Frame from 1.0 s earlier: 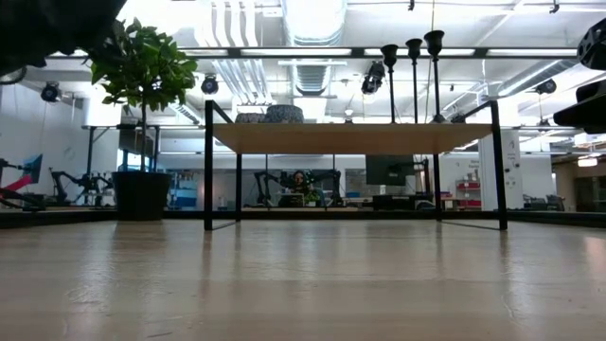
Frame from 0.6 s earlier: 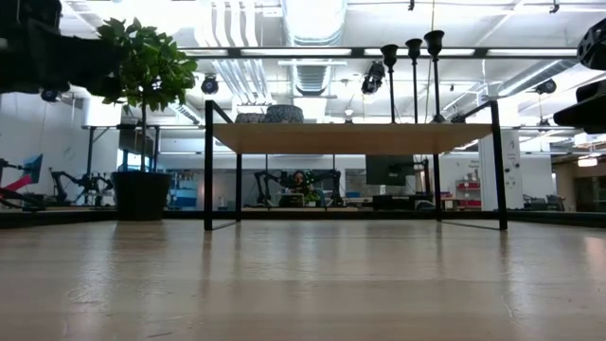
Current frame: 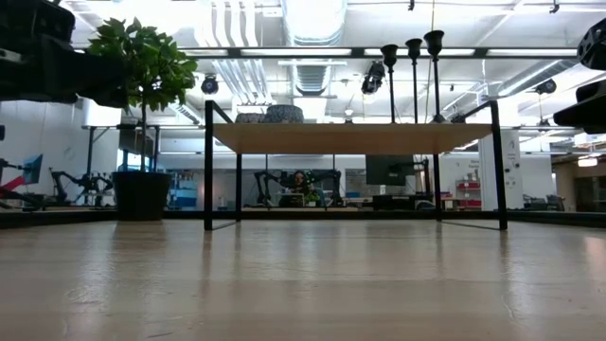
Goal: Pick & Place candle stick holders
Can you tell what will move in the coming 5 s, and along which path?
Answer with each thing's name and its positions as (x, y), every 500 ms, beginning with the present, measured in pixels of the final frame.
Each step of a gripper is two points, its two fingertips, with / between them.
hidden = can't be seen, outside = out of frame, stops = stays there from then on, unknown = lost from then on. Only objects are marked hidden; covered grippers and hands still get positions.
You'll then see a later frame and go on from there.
wooden shelf with black metal frame: (354, 149) (354, 149) (354, 149) (354, 149) (354, 149) (354, 149) (347, 145) (345, 144) stops
short black candlestick holder: (391, 85) (391, 85) (391, 85) (391, 85) (391, 85) (391, 85) (388, 78) (388, 74) stops
medium black candlestick holder: (415, 81) (415, 81) (415, 81) (415, 81) (415, 81) (415, 81) (418, 73) (419, 68) stops
tall black candlestick holder: (437, 78) (437, 78) (437, 78) (437, 78) (437, 78) (437, 78) (434, 68) (434, 63) stops
large gray patterned bowl: (284, 117) (284, 117) (284, 117) (284, 117) (284, 117) (284, 117) (277, 115) (274, 115) stops
robot's right gripper: (554, 119)/(554, 119) (554, 119)/(554, 119) (529, 99)/(529, 99) (505, 101)/(505, 101) (499, 108)/(499, 108) (499, 108)/(499, 108) (538, 132)/(538, 132) (543, 131)/(543, 131) (528, 137)/(528, 137) (503, 132)/(503, 132) (486, 90)/(486, 90)

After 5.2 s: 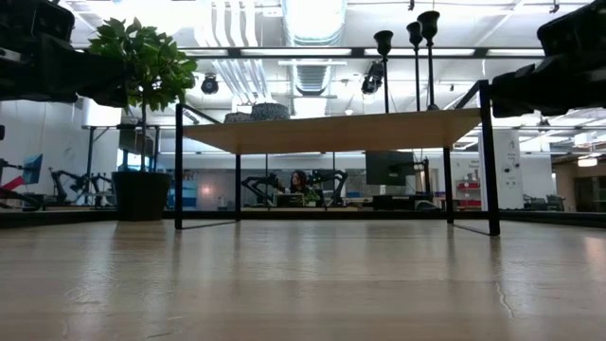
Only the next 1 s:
robot's right gripper: (485, 92)/(485, 92) (487, 107)/(487, 107) (487, 117)/(487, 117)

